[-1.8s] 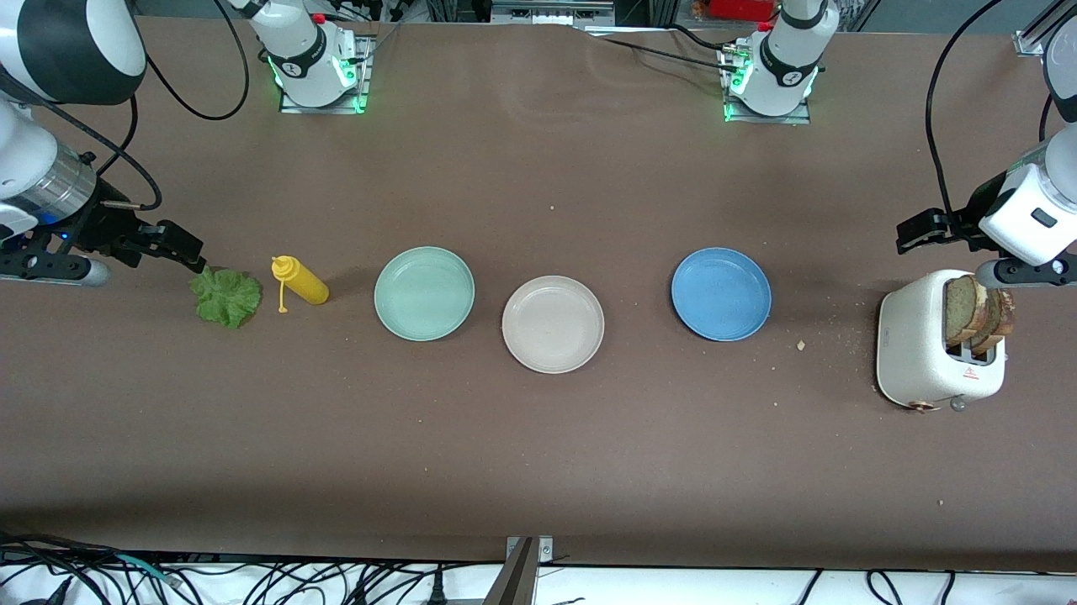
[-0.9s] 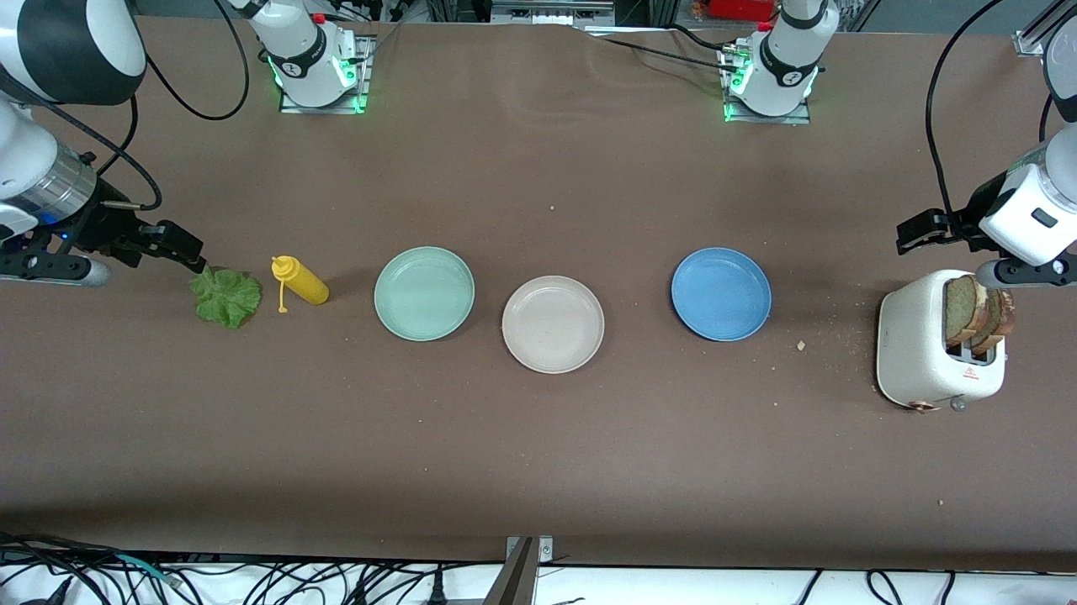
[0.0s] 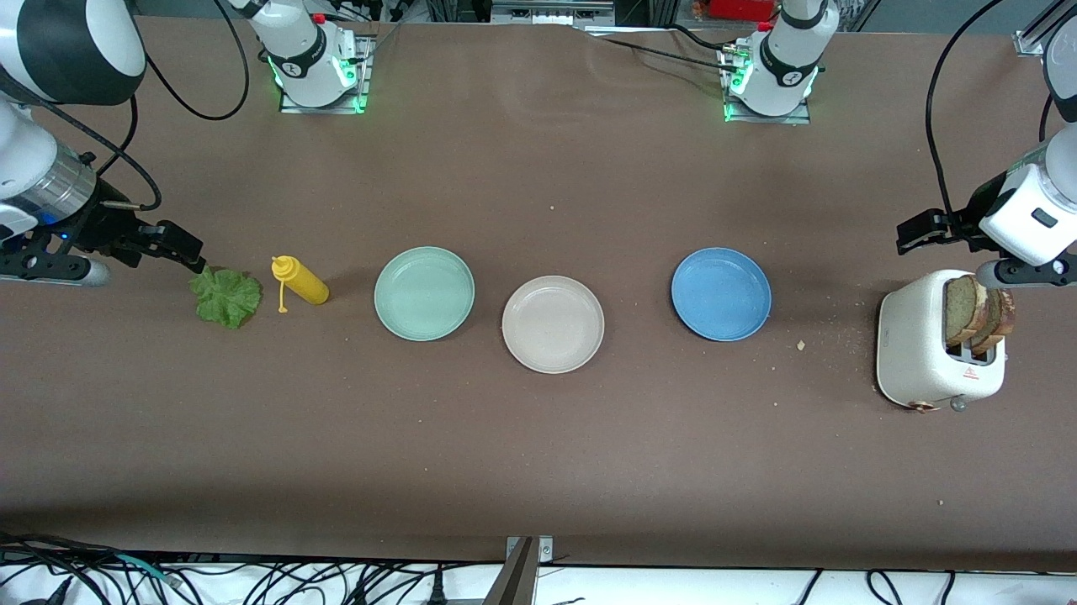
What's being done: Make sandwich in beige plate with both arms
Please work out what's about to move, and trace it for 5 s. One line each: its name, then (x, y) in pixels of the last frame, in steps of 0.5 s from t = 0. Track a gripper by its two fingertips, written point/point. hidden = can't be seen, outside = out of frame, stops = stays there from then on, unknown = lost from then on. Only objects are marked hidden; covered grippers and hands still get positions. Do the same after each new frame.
robot's left gripper: (901, 247)/(967, 244) (901, 247)/(967, 245) (902, 247)/(967, 245) (902, 248)/(968, 246) (901, 249)/(966, 247) (900, 250)/(965, 248) (900, 250)/(965, 248) (900, 250)/(965, 248) (900, 250)/(965, 248) (900, 252)/(966, 250) (921, 264)/(986, 268)

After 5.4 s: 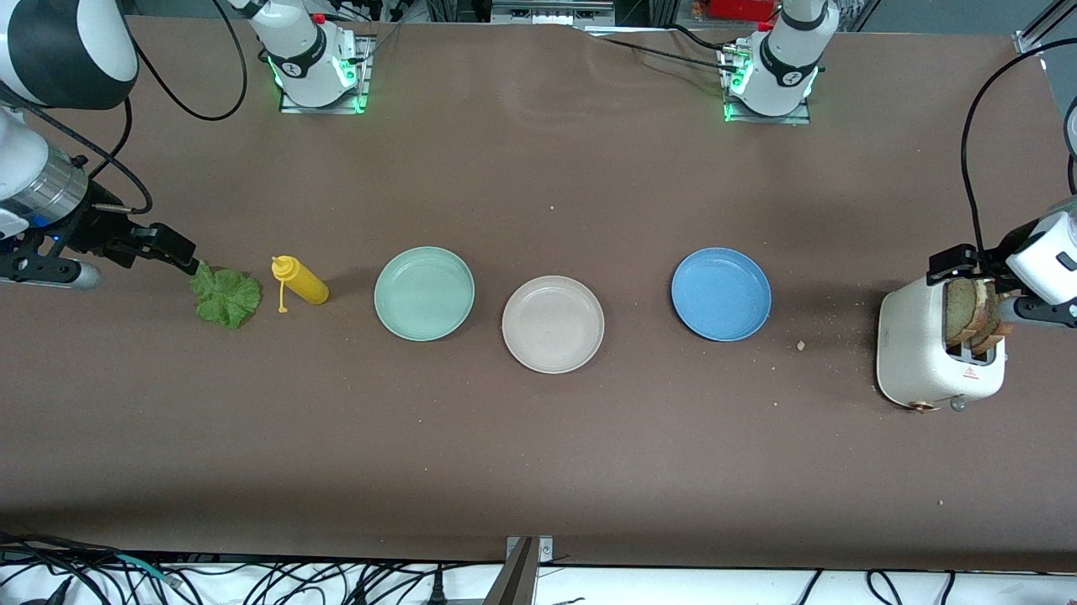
bread slice: (961, 314) (961, 314) (961, 314) (961, 314) (964, 311) (970, 305) (943, 306) (847, 311) (700, 305) (615, 311) (561, 319)
robot's left gripper: (931, 278)/(994, 286) (942, 300)/(1001, 310) (941, 313)/(998, 324) (933, 315)/(988, 326) (949, 310)/(976, 314) (960, 306)/(966, 307) (994, 295)/(999, 297) (856, 306)/(861, 307) (708, 302)/(712, 304) (609, 315)/(612, 317) (567, 318)/(570, 319)
robot's right gripper: (133, 263)/(191, 269) (131, 263)/(188, 269) (130, 263)/(188, 269) (130, 262)/(188, 269) (131, 262)/(188, 269) (132, 261)/(190, 268) (132, 260)/(190, 267) (132, 259)/(190, 266) (126, 256)/(183, 265) (114, 252)/(169, 262) (102, 250)/(156, 257)

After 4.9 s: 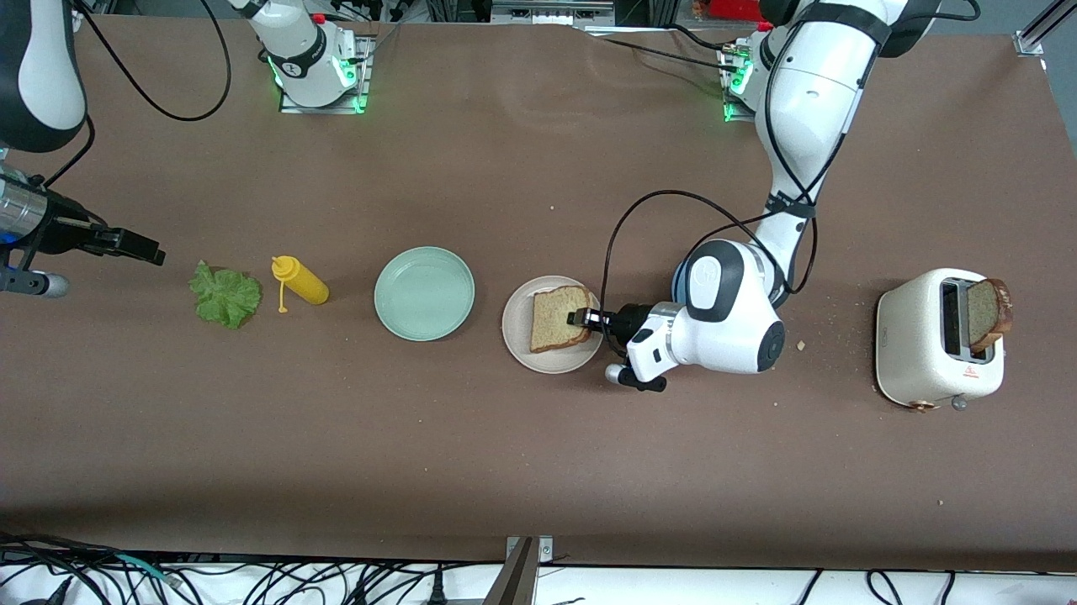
bread slice: (560, 318) (562, 324) (577, 333) (584, 335) stops
yellow mustard bottle: (301, 281) (301, 281) (301, 281) (301, 281) (301, 281) (301, 281) (301, 281) (301, 281) (304, 296) (309, 313) (350, 320)
robot's left gripper: (569, 317)/(572, 318) (561, 318)/(572, 322) (569, 331)/(598, 341) (593, 344)/(626, 350) (646, 369)/(683, 373) (738, 393)/(786, 397) (822, 381)/(878, 385) (850, 349)/(907, 354) (907, 318)/(973, 325) (937, 271)/(1006, 278) (961, 230)/(1033, 236)
robot's right gripper: (105, 250)/(159, 259) (117, 250)/(169, 251) (151, 252)/(195, 233) (182, 264)/(204, 226) (231, 273)/(245, 230) (256, 284)/(267, 241) (279, 291)/(290, 249) (294, 297)/(305, 256) (307, 299)/(314, 277) (319, 321)/(321, 314) (353, 335)/(355, 332)

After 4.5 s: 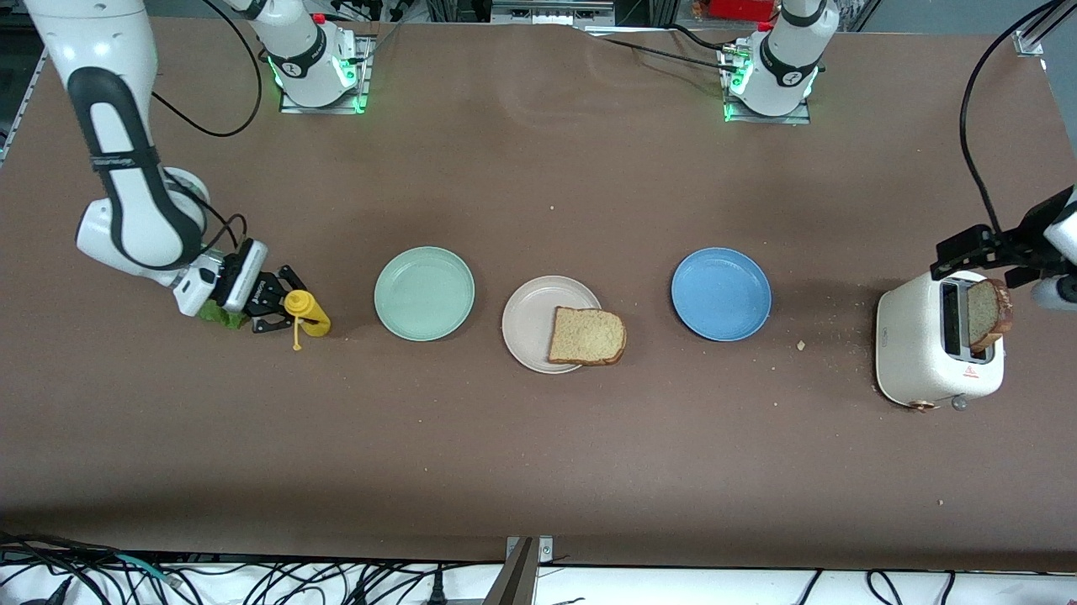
yellow mustard bottle: (306, 313) (348, 320) (389, 327) (425, 319) (460, 309) (495, 298) (489, 304) (480, 310) (460, 317) (380, 326) (297, 319)
robot's left gripper: (935, 273)/(1004, 280) (960, 232)/(1032, 238) (941, 213)/(1014, 220) (943, 215)/(1014, 221) (951, 215)/(1022, 220) (946, 215)/(1017, 221) (943, 216)/(1013, 221) stops
robot's right gripper: (317, 319)/(319, 312) (352, 335)/(353, 332) (380, 336)/(382, 333) (413, 321)/(415, 318) (454, 306)/(456, 303) (483, 301)/(484, 299) (486, 304)/(487, 302) (489, 311)/(490, 310) (448, 319)/(449, 317) (358, 319)/(361, 316) (296, 320)/(298, 317)

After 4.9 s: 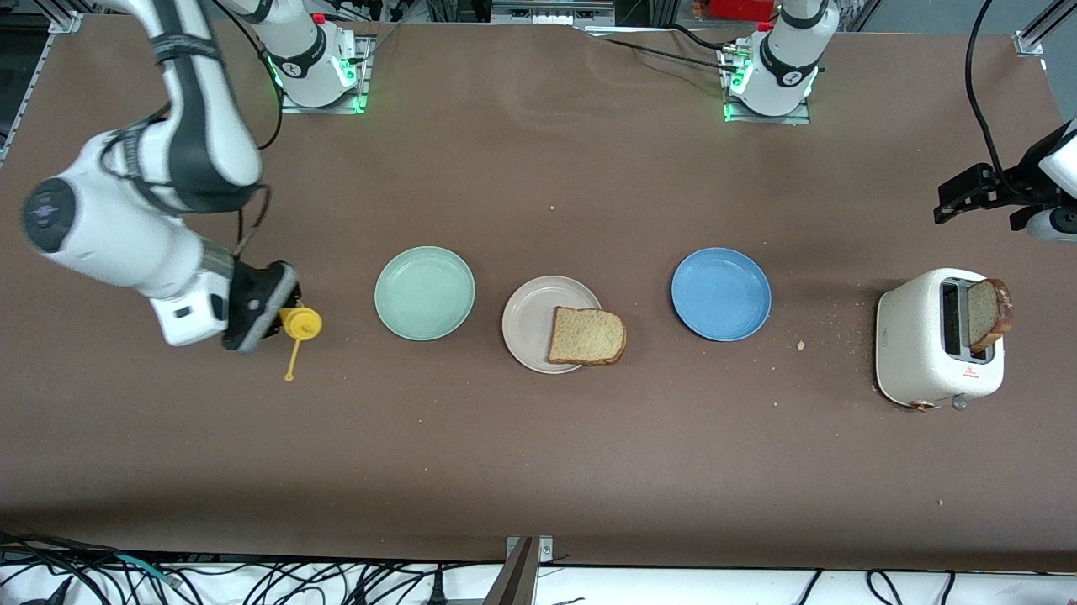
yellow mustard bottle: (298, 321) (289, 308) (280, 295) (277, 287) (283, 285) (289, 284) stops
robot's left gripper: (939, 217)/(1009, 223) (937, 219)/(1006, 225) (936, 220)/(1005, 225) (934, 222)/(1003, 227) (933, 222)/(1003, 228) (933, 222)/(1003, 228) (933, 222)/(1002, 228) (933, 223)/(1002, 229) (934, 223)/(1003, 229) (934, 231)/(1001, 236) (969, 254)/(1035, 262)
robot's right gripper: (302, 320)/(304, 317) (282, 314)/(284, 311) (286, 297)/(287, 293) (291, 288)/(292, 285) (292, 288)/(293, 285) (302, 288)/(303, 285) (301, 294)/(306, 276) (281, 305)/(294, 263) (225, 300)/(247, 262) (186, 290)/(219, 262) (187, 296)/(222, 272)

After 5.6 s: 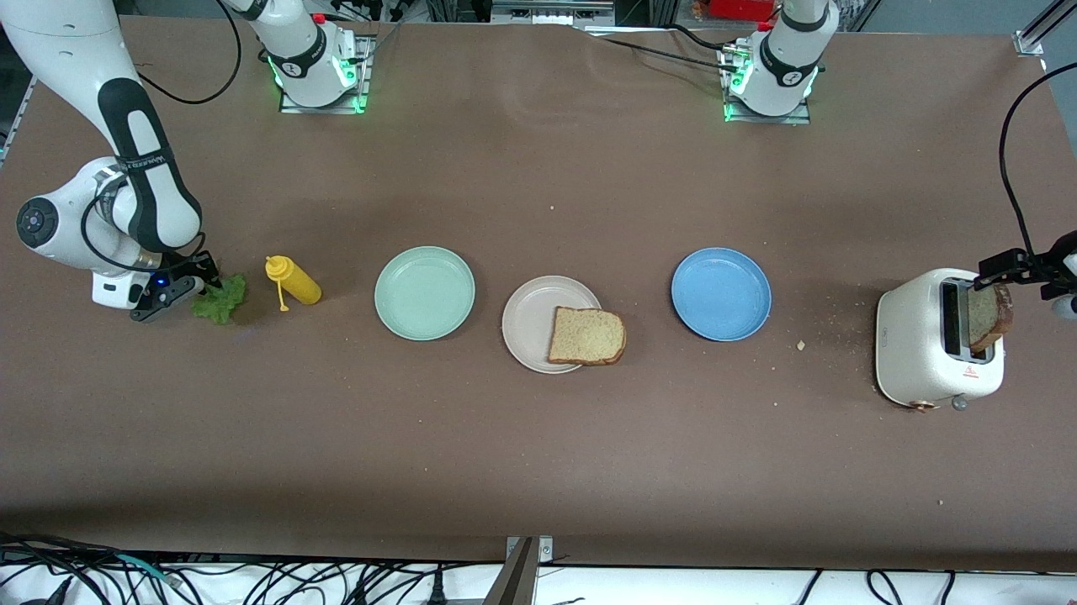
bread slice: (986, 316) (986, 316) (986, 316) (991, 318) (1013, 325) (1026, 323) (996, 328) (932, 326) (851, 325) (778, 324) (708, 319)
green lettuce leaf: (217, 296) (195, 295) (172, 294) (216, 299) (337, 304) (456, 320) (531, 339) (565, 336) stops
robot's left gripper: (979, 284)/(1041, 292) (983, 289)/(1041, 293) (973, 291)/(1024, 293) (984, 295)/(998, 296) (1021, 299)/(1027, 300) (1049, 293)/(1055, 294) (1018, 297)/(1024, 298) (951, 297)/(956, 299) (866, 298)/(870, 300) (815, 303)/(818, 305) (748, 302)/(751, 304)
robot's right gripper: (204, 290)/(217, 282) (197, 294)/(201, 291) (163, 286)/(166, 283) (212, 282)/(216, 281) (336, 279)/(340, 280) (471, 295)/(474, 297) (557, 325)/(559, 328) (584, 317)/(586, 320) (584, 316)/(585, 319) (580, 308)/(590, 330) (565, 298)/(584, 337)

